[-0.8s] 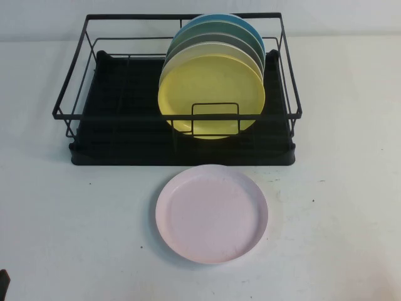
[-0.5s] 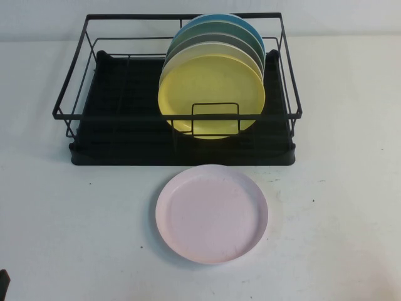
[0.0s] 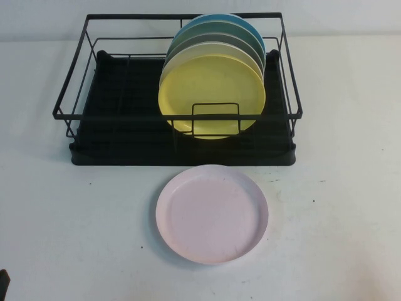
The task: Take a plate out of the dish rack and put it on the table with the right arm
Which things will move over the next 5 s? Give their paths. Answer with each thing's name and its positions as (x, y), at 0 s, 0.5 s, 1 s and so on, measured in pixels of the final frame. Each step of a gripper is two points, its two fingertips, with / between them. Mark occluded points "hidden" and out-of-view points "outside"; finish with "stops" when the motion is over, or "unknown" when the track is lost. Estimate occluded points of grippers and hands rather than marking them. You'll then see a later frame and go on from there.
yellow plate: (212, 97) (212, 97) (212, 97) (212, 97) (212, 97) (212, 97) (212, 97) (210, 97) (209, 97) (205, 49) (234, 85)
robot's right gripper: outside outside outside (279, 70)/(282, 68) (236, 67)/(242, 55) (230, 65)/(236, 52) (230, 66)/(236, 53) (231, 72)/(236, 60) (231, 78)/(236, 67) (235, 33)/(238, 27) (285, 42)/(291, 41)

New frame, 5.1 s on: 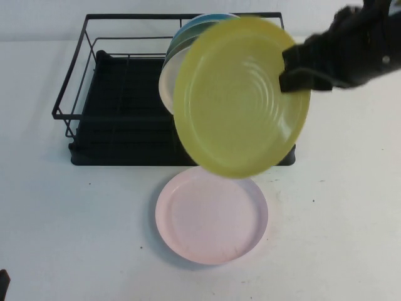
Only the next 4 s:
yellow plate: (242, 97) (216, 185) (209, 201) (208, 205) (207, 210) (207, 214) stops
robot's right gripper: (285, 89)/(291, 89) (256, 178)/(261, 179) (247, 192)/(252, 194) (246, 199)/(251, 200) (241, 198)/(260, 203) (255, 183)/(279, 186) (366, 162)/(366, 161) outside outside

